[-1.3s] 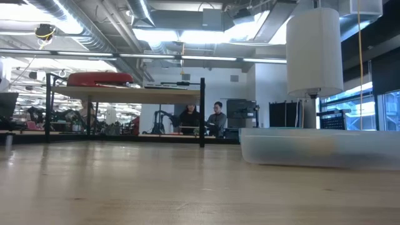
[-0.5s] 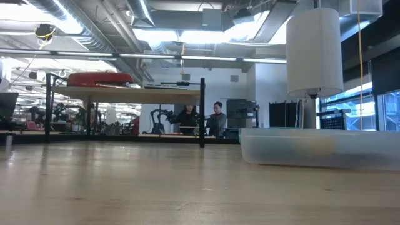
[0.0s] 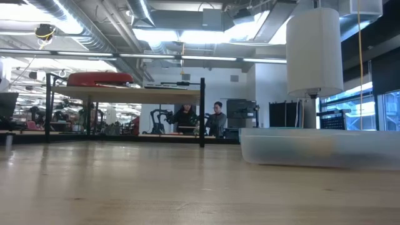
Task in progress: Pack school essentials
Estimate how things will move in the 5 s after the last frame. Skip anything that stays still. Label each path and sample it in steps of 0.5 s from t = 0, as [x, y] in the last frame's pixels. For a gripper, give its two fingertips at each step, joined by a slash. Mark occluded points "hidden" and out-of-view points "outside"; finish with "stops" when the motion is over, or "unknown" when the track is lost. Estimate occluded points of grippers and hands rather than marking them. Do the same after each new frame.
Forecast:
pink eraser: hidden hidden hidden hidden hidden [366, 84] [367, 106] [367, 128] [365, 130] stops
robot's right gripper: outside outside outside outside outside outside [373, 112]/[350, 114] [387, 136]/[361, 133] [385, 137]/[360, 133] stops

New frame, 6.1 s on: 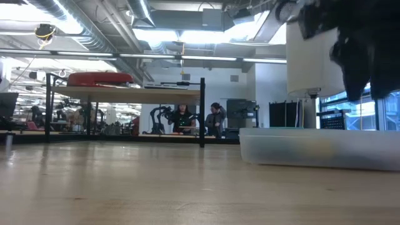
robot's left gripper: outside outside outside outside outside outside outside outside [89, 9]/[89, 9] [93, 37]/[93, 37] [93, 38]/[93, 38]
robot's right gripper: [379, 106]/[355, 107] [348, 32]/[340, 46] [334, 21]/[333, 23] outside outside outside outside outside [343, 7]/[343, 7] [348, 12]/[348, 12] [348, 28]/[347, 29]

